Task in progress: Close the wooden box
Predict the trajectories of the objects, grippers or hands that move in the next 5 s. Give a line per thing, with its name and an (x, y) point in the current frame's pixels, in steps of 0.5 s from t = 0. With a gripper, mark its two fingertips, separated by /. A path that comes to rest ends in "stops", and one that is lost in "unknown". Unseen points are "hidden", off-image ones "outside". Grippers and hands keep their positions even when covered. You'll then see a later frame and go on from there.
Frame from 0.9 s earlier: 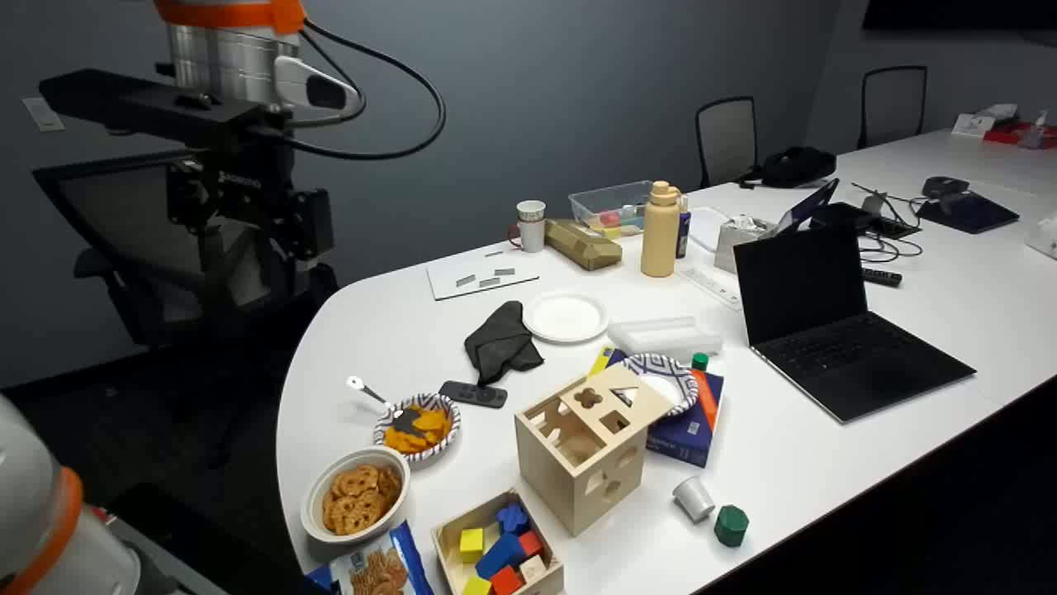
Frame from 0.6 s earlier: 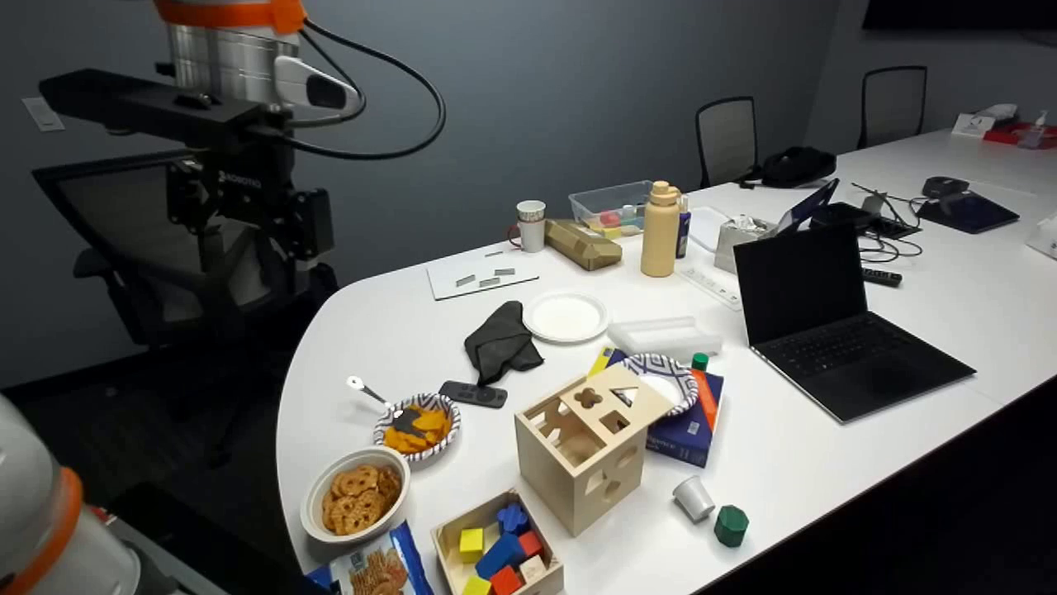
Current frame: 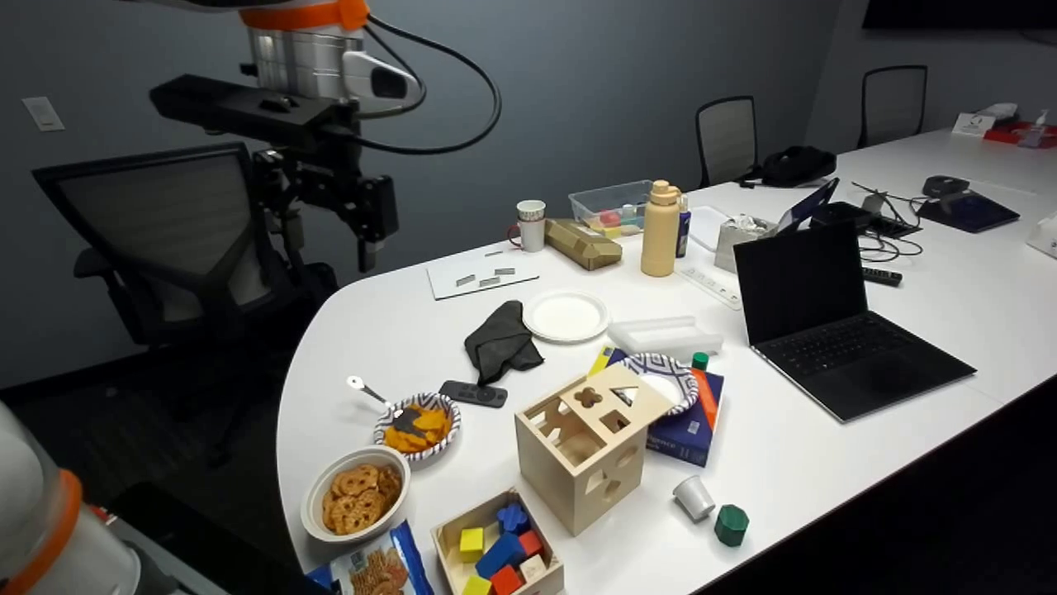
gripper: (366, 271)/(298, 252) (493, 259)/(438, 242) (580, 273)/(533, 255) (630, 314)/(586, 291) (646, 346)/(605, 319) (660, 365)/(621, 336) (652, 383)/(616, 352) (632, 398)/(598, 364) (646, 378)/(612, 345) (648, 380)/(614, 347) (645, 389)/(613, 355)

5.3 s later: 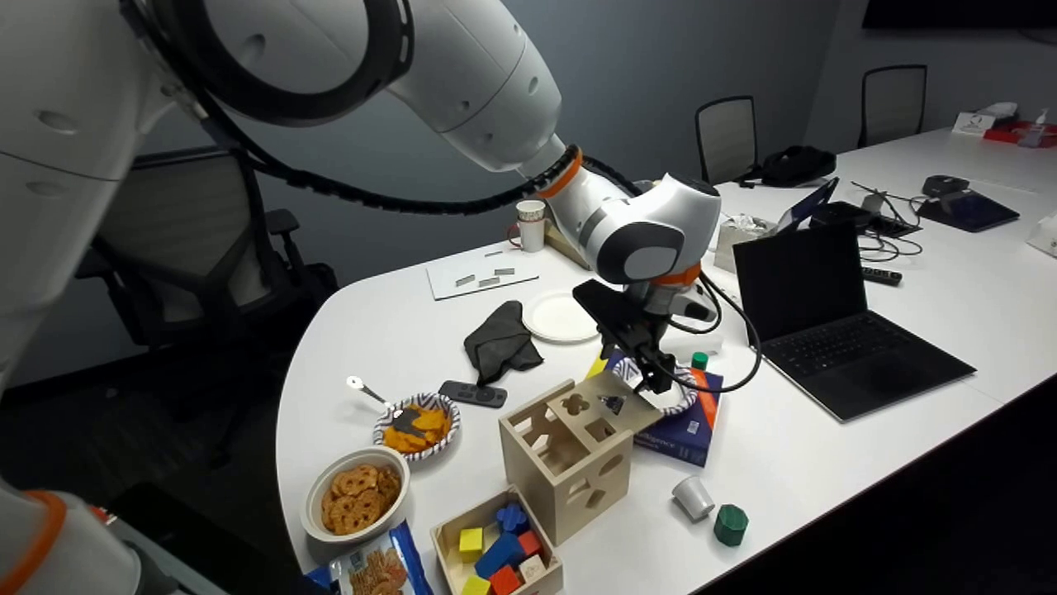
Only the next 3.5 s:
wooden shape sorter box: (565, 466) (547, 475) (536, 481) (535, 481) (535, 481) (533, 482) (527, 484) (519, 490)
wooden lid with shape cutouts: (604, 410) (588, 419) (577, 425) (575, 425) (575, 425) (563, 431) (537, 443) (519, 455)
wooden tray of colored blocks: (497, 554) (484, 562) (475, 567) (474, 567) (474, 567) (473, 568) (469, 570) (460, 577)
blue snack bag: (373, 572) (367, 574) (363, 575) (362, 575) (362, 575) (361, 576) (359, 577) (350, 580)
gripper: (638, 396)/(606, 361) (621, 404)/(591, 366) (600, 407)/(574, 366) (622, 392)/(595, 353) (622, 400)/(596, 362) (604, 418)/(579, 378) (578, 421)/(554, 379) (560, 436)/(540, 392)

